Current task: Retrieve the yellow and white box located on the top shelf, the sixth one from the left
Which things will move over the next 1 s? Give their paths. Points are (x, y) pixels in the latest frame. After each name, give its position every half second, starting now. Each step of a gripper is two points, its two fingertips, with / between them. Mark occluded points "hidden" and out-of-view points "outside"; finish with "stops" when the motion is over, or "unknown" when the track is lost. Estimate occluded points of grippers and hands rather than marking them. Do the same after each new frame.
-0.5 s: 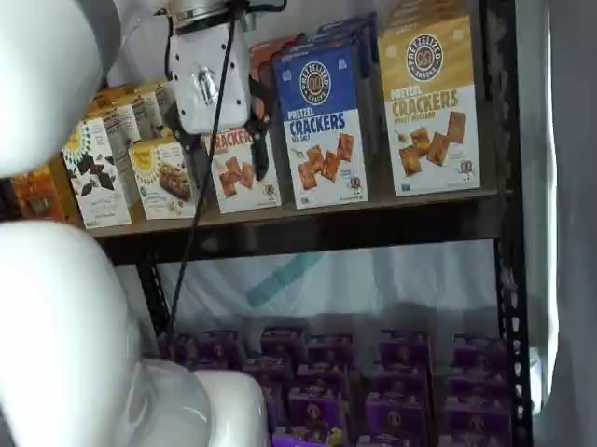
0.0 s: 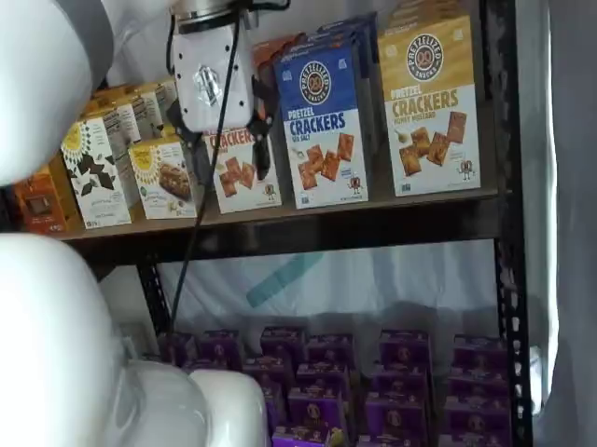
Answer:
gripper: (205, 177)/(259, 176) (255, 166)/(309, 154) (302, 146)/(357, 132)

